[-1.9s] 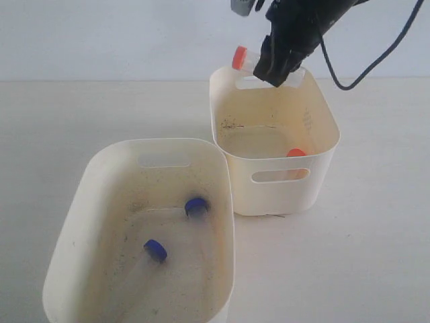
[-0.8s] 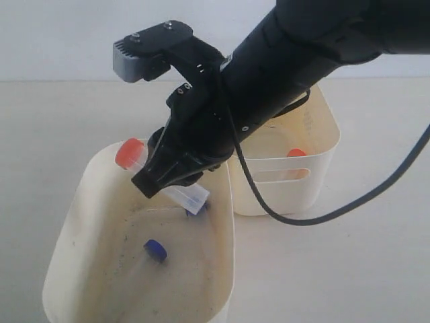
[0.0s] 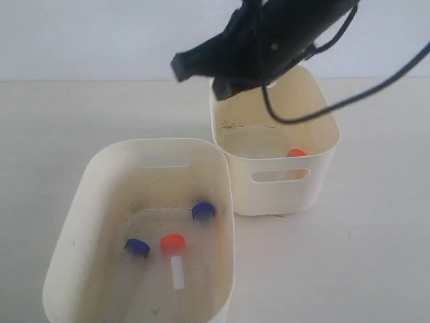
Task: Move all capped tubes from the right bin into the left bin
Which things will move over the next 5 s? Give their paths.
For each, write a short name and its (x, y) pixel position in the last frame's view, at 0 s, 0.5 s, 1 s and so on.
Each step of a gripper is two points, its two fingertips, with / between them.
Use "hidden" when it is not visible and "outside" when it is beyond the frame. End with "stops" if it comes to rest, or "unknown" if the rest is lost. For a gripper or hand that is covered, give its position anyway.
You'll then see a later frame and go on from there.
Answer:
cream plastic bin: (274, 139) (274, 139) (274, 139) (274, 139) (274, 139) (274, 139) (273, 139) (269, 139) (273, 138) (279, 135) (281, 134)
robot's right gripper: (216, 93)/(217, 93) (253, 68)/(253, 68) (255, 95)/(255, 95) (261, 121)/(261, 121) (267, 144)/(267, 144) (266, 146)/(266, 146) (265, 150)/(265, 150) (262, 155)/(262, 155) (278, 176)/(278, 176) (269, 174)/(302, 168) (263, 173)/(313, 164)

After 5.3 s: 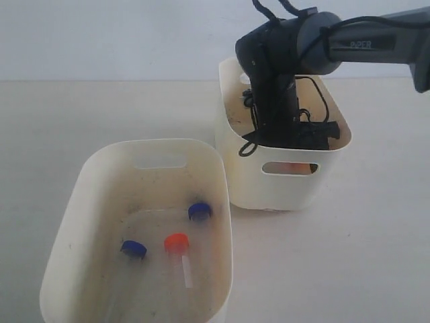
orange-capped tube with white label: (180, 274) (180, 274) (180, 274) (180, 274) (180, 274) (181, 274) (185, 275) (189, 277) stops
orange-capped clear tube: (293, 168) (283, 170) (273, 172) (272, 109) (247, 82) (153, 179) (147, 217) (142, 254) stops
blue-capped clear tube: (124, 281) (124, 281) (124, 281) (124, 281) (124, 281) (123, 281) (118, 284) (114, 286) stops
cream plastic bin: (282, 133) (276, 136) (271, 139) stops
robot's right gripper: (264, 179)/(313, 171) (258, 192)/(295, 187) (267, 191)/(286, 188) (276, 111)/(298, 107) (224, 118)/(252, 112) (155, 234)/(184, 218) (180, 221)/(180, 221) (282, 132)/(282, 131) (383, 36)/(383, 35) outside outside

